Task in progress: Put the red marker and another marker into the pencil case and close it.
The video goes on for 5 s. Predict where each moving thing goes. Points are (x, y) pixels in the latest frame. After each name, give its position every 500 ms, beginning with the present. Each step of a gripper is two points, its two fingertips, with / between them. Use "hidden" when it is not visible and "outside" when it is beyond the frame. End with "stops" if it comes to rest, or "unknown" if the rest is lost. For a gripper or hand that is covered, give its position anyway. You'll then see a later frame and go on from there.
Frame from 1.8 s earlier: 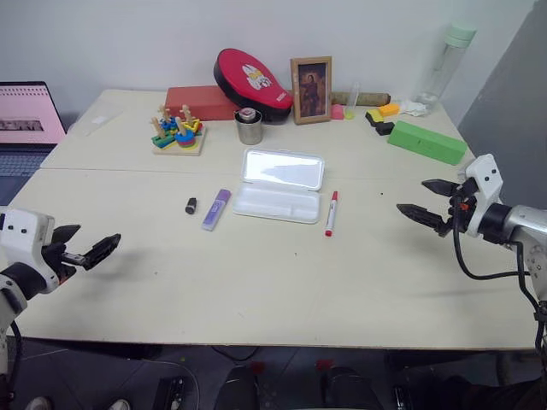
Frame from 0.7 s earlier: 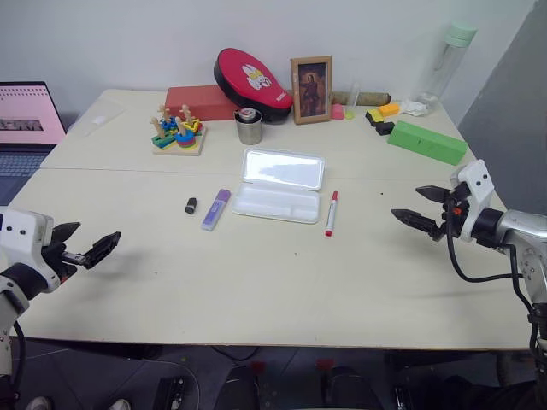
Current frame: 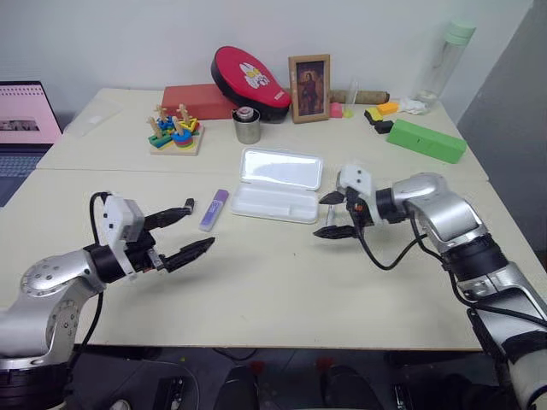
translucent white pencil case: (278, 186) (274, 185) (273, 185) (269, 192) (268, 203) (269, 208) stops
red and white marker: (331, 214) hidden (327, 213) (327, 213) (327, 213) (327, 213) (327, 213) (329, 213) (330, 214) (342, 216) (342, 211)
left gripper: (191, 210)/(215, 238) (197, 201)/(222, 227) (194, 200)/(220, 225) (183, 204)/(211, 228) (174, 208)/(203, 231) (175, 205)/(204, 229) (184, 202)/(212, 227) (199, 197)/(224, 225) (214, 192)/(236, 223) stops
right gripper: (319, 202)/(313, 233) (297, 208)/(291, 237) (290, 214)/(286, 231) (290, 223)/(288, 235) (292, 235)/(291, 243) (288, 237)/(289, 249) (291, 206)/(287, 240) (322, 208)/(307, 227) (352, 210)/(327, 214) (345, 214)/(329, 217) (347, 212)/(338, 214)

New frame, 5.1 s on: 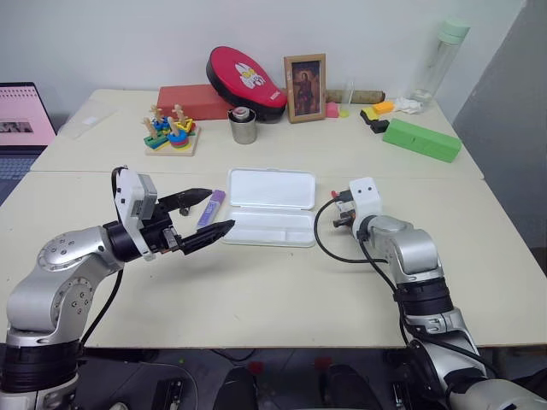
red and white marker: (343, 209) (298, 212) (265, 216) (273, 216) stops
purple highlighter: (211, 210) (211, 210) (211, 210) (211, 210) (211, 210) (211, 210) (211, 210) (206, 202) (242, 179) (249, 225) (252, 231)
left gripper: (213, 191)/(235, 221) (180, 202)/(208, 226) (155, 210)/(186, 231) (156, 204)/(190, 222) (174, 219)/(207, 225) (186, 219)/(209, 223) (197, 220)/(212, 222) (191, 214)/(208, 216) (224, 183)/(232, 197) (232, 217)/(233, 232) (238, 222)/(238, 237)
right gripper: (348, 211)/(340, 214) (304, 211)/(299, 216) (271, 212)/(267, 220) (263, 188)/(259, 218) (271, 164)/(259, 200) (277, 161)/(263, 197) (284, 157)/(268, 194) (285, 168)/(273, 207) (307, 164)/(295, 204) (324, 172)/(308, 210) (326, 174)/(309, 212)

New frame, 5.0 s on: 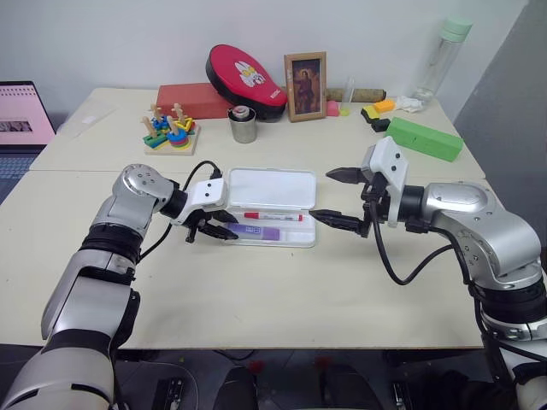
small black eraser: hidden hidden (185, 207) (189, 206) (192, 205) (193, 205) (222, 204) (295, 201) (304, 220) (302, 230) (299, 234)
left gripper: (238, 222)/(238, 237) (244, 212)/(244, 239) (216, 195)/(231, 220) (173, 203)/(203, 209) (169, 210)/(196, 211) (181, 207)/(198, 207) (217, 202)/(228, 206) (294, 195)/(299, 205) (303, 215)/(308, 225) (303, 225)/(305, 235) (289, 207)/(298, 223)
right gripper: (326, 174)/(309, 212) (324, 177)/(308, 215) (314, 176)/(301, 217) (296, 176)/(286, 218) (288, 175)/(278, 216) (290, 174)/(279, 215) (304, 173)/(291, 212) (338, 172)/(321, 206) (349, 177)/(327, 210) (349, 175)/(327, 208) (341, 165)/(321, 197)

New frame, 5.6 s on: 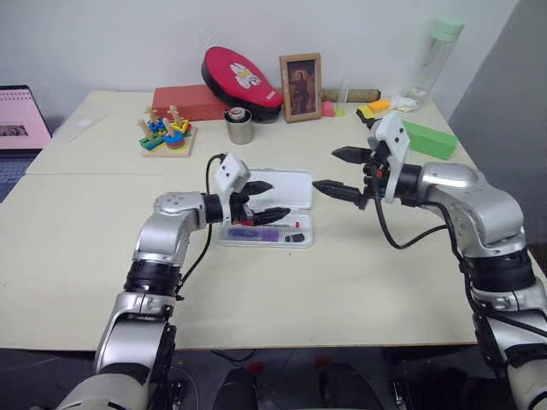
translucent white pencil case: (270, 208) (270, 208) (270, 208) (270, 208) (264, 208) (264, 208) (263, 208) (258, 209) (256, 210) (257, 210) (259, 218)
red and white marker: (270, 224) (275, 223) (273, 224) (273, 224) (268, 224) (268, 224) (267, 224) (262, 224) (261, 225) (259, 219) (258, 234)
purple highlighter: (256, 234) (256, 234) (256, 234) (256, 234) (251, 236) (251, 236) (251, 236) (247, 237) (246, 237) (246, 237) (246, 246)
small black eraser: (295, 238) (299, 238) (298, 238) (297, 238) (293, 237) (293, 237) (293, 237) (289, 234) (288, 234) (288, 234) (289, 248)
left gripper: (273, 186)/(291, 209) (208, 173)/(238, 189) (203, 167)/(235, 182) (207, 176)/(237, 190) (214, 180)/(243, 195) (212, 180)/(242, 195) (207, 181)/(238, 193) (204, 185)/(235, 196) (187, 188)/(219, 200) (182, 185)/(214, 198) (182, 182)/(214, 196)
right gripper: (332, 153)/(313, 184) (329, 167)/(318, 179) (327, 179)/(324, 182) (319, 187)/(316, 190) (306, 177)/(304, 180) (314, 161)/(312, 164) (310, 177)/(307, 180) (292, 185)/(291, 188) (284, 195)/(283, 198) (285, 215)/(284, 219) (286, 228)/(285, 232)

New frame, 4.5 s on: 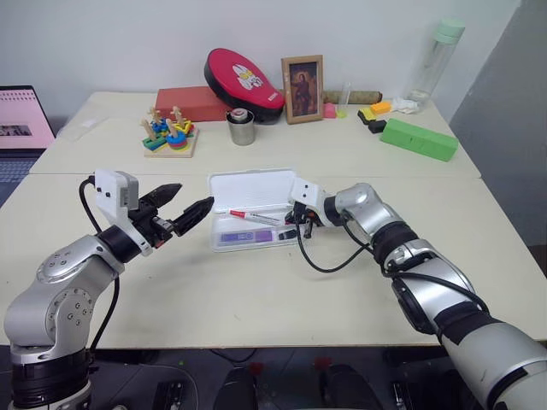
translucent white pencil case: (257, 210) (259, 219) (258, 219) (257, 219) (252, 220) (245, 231) (247, 238) (247, 246) (246, 253) (243, 259) (243, 261)
red and white marker: (259, 219) (258, 235) (258, 235) (257, 236) (253, 237) (245, 249) (245, 253) (246, 256) (246, 259) hidden hidden
purple highlighter: (246, 237) (246, 247) (245, 247) (245, 248) (241, 249) (230, 261) (229, 264) (229, 266) (227, 268) hidden hidden
small black eraser: (288, 234) (289, 249) (288, 249) (287, 249) (284, 249) (274, 266) (273, 273) (271, 279) (269, 283) hidden hidden
left gripper: (182, 184)/(214, 197) (182, 182)/(214, 196) (184, 181)/(215, 195) (187, 182)/(217, 196) (190, 185)/(220, 200) (191, 185)/(221, 201) (195, 185)/(224, 201) (188, 197)/(217, 215) (183, 212)/(211, 231) (179, 236)/(205, 257) (174, 237)/(201, 258)
right gripper: (285, 216)/(285, 220) (286, 229)/(285, 232) (295, 211)/(293, 214) (306, 190)/(305, 193) (297, 184)/(297, 189) (281, 187)/(280, 190) (280, 202)/(279, 205) (273, 213)/(273, 216) (266, 231)/(267, 233) (261, 251)/(262, 255) (258, 258)/(259, 261)

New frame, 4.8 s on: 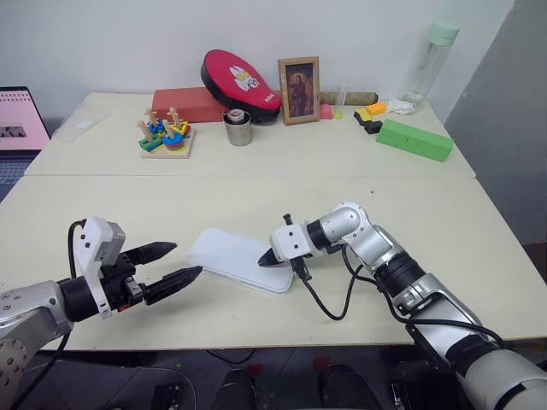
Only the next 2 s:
left gripper: (177, 245)/(203, 267) (169, 224)/(198, 244) (145, 200)/(179, 215) (115, 182)/(153, 192) (114, 181)/(152, 190)
right gripper: (258, 261)/(259, 264) (258, 253)/(258, 256) (291, 215)/(289, 220) (348, 166)/(339, 175) (359, 166)/(342, 182)

